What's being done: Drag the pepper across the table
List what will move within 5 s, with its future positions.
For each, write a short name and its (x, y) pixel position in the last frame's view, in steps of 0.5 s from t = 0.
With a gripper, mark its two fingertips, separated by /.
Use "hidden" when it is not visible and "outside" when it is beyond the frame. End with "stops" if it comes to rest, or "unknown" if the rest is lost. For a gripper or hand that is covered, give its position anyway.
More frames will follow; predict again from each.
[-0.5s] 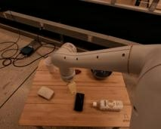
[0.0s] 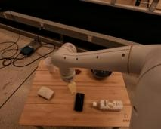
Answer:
robot's right gripper: (73, 94)/(64, 79) (73, 94)/(64, 79) (73, 95)/(64, 79) (73, 95)/(64, 80) (73, 95)/(64, 80) (73, 94)/(65, 79) (79, 87)/(72, 75) (80, 81)/(74, 70) (81, 79)/(75, 69) (81, 76)/(77, 70) (79, 73)/(77, 71)

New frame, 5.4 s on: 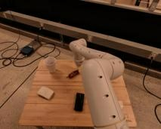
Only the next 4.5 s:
dark red pepper: (74, 74) (75, 71) (76, 69) (76, 67) (77, 65) (77, 63) (77, 61) (77, 60) (78, 59) (78, 58)
robot's right gripper: (79, 73)/(78, 71) (80, 70)/(79, 69) (81, 68)/(80, 67) (82, 67)/(81, 65) (82, 65)/(81, 63) (83, 62)/(82, 60) (83, 60)/(82, 58) (83, 59)/(82, 57) (83, 58)/(83, 56) (84, 57)/(84, 55)

